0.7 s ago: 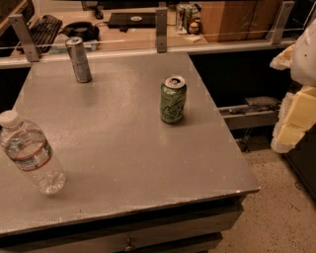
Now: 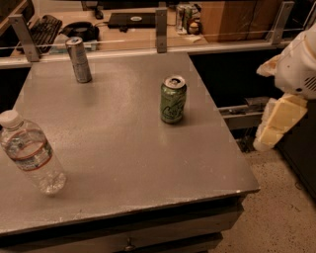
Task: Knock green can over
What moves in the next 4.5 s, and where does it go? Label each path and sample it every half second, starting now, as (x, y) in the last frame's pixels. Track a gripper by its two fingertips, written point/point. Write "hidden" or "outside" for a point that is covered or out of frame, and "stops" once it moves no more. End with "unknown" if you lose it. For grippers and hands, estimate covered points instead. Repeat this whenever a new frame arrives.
green soda can: (173, 100) (173, 100) (173, 100) (172, 99) (160, 101) (131, 107) (109, 117) (105, 122) (105, 119) (105, 117)
robot gripper: (258, 71)/(259, 147) (235, 76)/(229, 141) (210, 77)/(200, 135) (182, 79)/(172, 135) (160, 75)/(147, 130) (143, 69)/(126, 125) (133, 68)/(115, 124) (135, 69)/(118, 125) (159, 66)/(152, 123) (177, 62)/(179, 121)

